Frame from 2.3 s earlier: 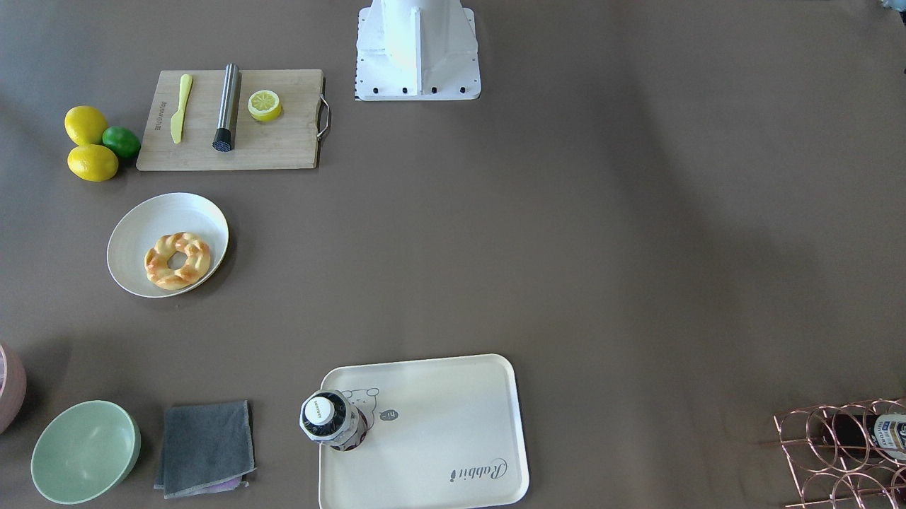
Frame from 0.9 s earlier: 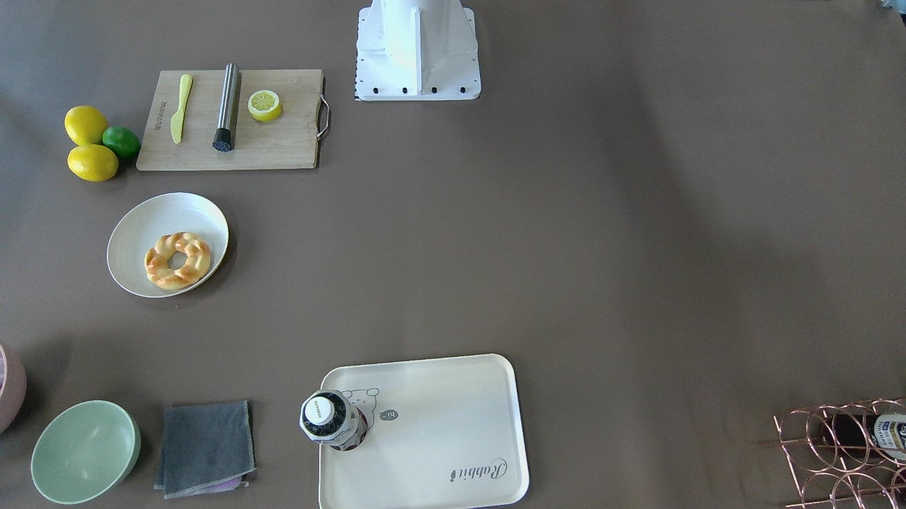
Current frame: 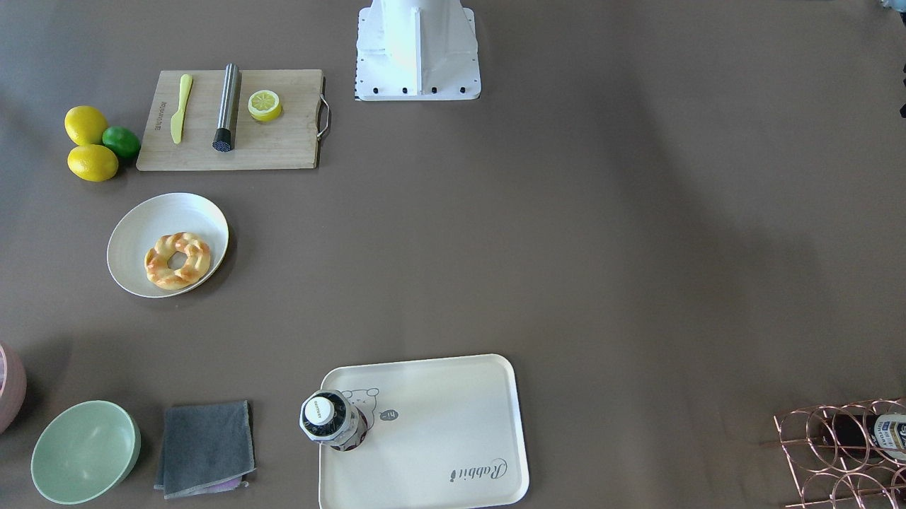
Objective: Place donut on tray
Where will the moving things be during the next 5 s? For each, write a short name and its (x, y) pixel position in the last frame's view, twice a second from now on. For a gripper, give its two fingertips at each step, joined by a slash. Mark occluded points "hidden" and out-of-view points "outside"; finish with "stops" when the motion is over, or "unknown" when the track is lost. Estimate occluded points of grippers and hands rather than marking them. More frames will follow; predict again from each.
white plate: (167, 245) (167, 245) (167, 245) (167, 245) (167, 245) (167, 245) (176, 246) (187, 248) (230, 241) (307, 224) (371, 204)
golden twisted donut: (177, 260) (177, 260) (177, 260) (177, 260) (177, 260) (177, 260) (186, 262) (196, 265) (238, 258) (315, 241) (377, 223)
robot's left gripper: outside/(905, 117) outside/(900, 115) outside/(893, 116) outside/(881, 122) outside/(876, 128) outside/(877, 130) outside/(877, 131) outside/(878, 131) outside/(858, 153) (759, 209)/(716, 194) (590, 187)/(548, 174)
robot's right gripper: outside outside outside outside (69, 244)/(18, 254) (109, 253)/(77, 258) (120, 255)/(105, 257) (122, 254)/(120, 255) (168, 249)/(166, 250) (254, 228)/(252, 228) (322, 203)/(320, 203)

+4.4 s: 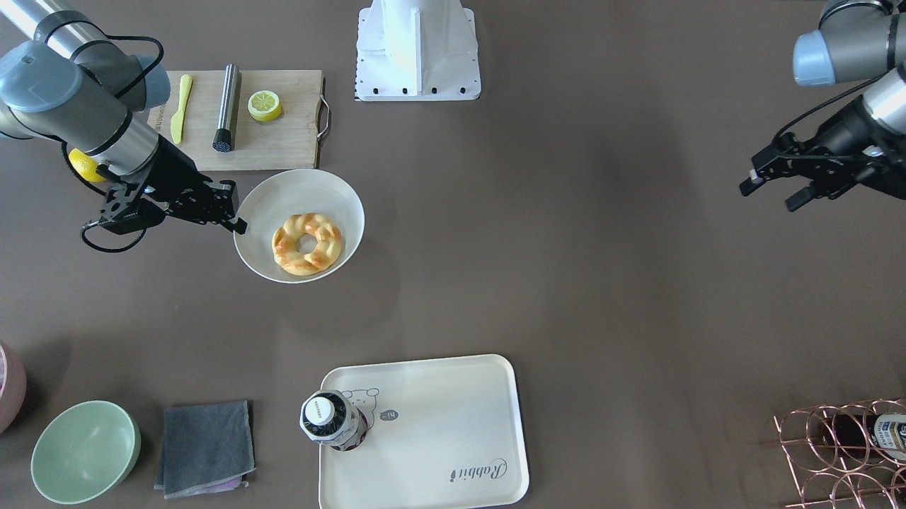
white plate: (299, 226) (363, 207) (420, 189) (431, 184) (438, 179) (440, 174) (443, 175) (444, 232) (461, 327) (478, 422) (461, 425)
golden twisted donut: (307, 243) (369, 225) (425, 208) (436, 201) (443, 196) (445, 191) (448, 191) (451, 247) (467, 339) (484, 432) (468, 435)
robot's left gripper: (785, 207)/(742, 192) (609, 190)/(566, 177) (531, 173)/(489, 162) (515, 172)/(480, 165) (509, 172)/(484, 167) (502, 170)/(490, 167) (496, 169)/(494, 169) (498, 201)/(496, 201) (517, 320)/(515, 321) (527, 388)/(525, 389) (515, 395)/(514, 396)
robot's right gripper: (243, 230)/(241, 231) (314, 206)/(312, 206) (362, 191)/(360, 191) (376, 186)/(374, 186) (381, 180)/(379, 180) (384, 174)/(382, 174) (387, 169)/(383, 170) (371, 160)/(333, 169) (297, 163)/(248, 172) (207, 174)/(154, 185) (174, 177)/(119, 188)

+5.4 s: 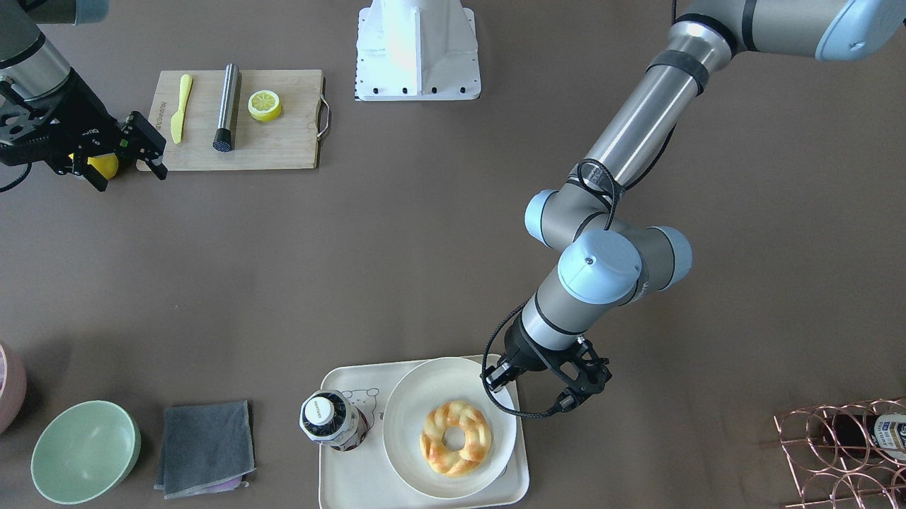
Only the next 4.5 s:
robot's left gripper: (495, 388)/(494, 389) (492, 384)/(486, 388) (511, 370)/(479, 387) (657, 303)/(615, 303) (848, 209)/(797, 197) outside/(882, 143) outside/(896, 133) outside/(898, 130) outside/(900, 121) outside/(902, 116)
robot's right gripper: (163, 177)/(108, 187) (155, 173)/(100, 185) (150, 174)/(95, 185) (109, 191)/(52, 203) outside outside outside stops

